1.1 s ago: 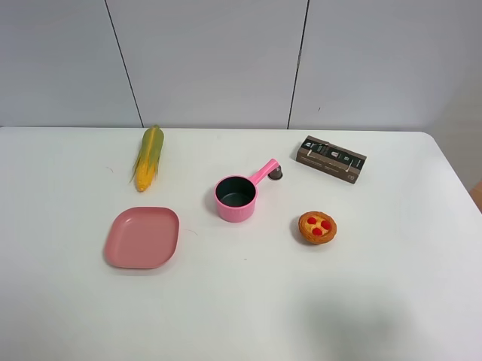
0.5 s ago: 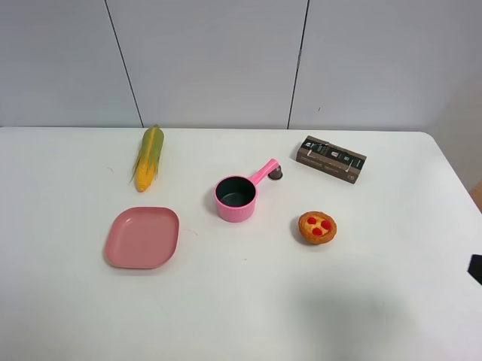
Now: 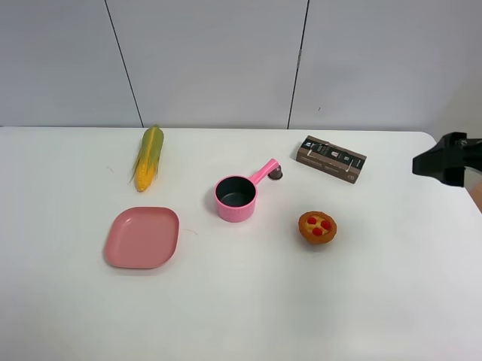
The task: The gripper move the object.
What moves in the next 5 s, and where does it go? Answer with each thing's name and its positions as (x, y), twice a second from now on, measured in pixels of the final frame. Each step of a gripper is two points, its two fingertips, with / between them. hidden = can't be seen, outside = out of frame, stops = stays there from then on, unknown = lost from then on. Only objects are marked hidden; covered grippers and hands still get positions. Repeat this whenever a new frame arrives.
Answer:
small tart with red berries: (317, 227) (317, 227) (317, 227) (317, 227) (317, 227) (319, 227) (302, 190) (270, 165) (244, 175) (239, 179) (236, 189)
black robot gripper: (413, 173)/(413, 159) (354, 193)/(351, 180) (333, 212)/(342, 195) (312, 232)/(333, 209) (298, 245)/(326, 219) (305, 240)/(325, 218) (288, 201)/(307, 183) (255, 175)/(274, 159) (230, 186)/(248, 168) (226, 190)/(243, 172) (221, 200)/(241, 181)

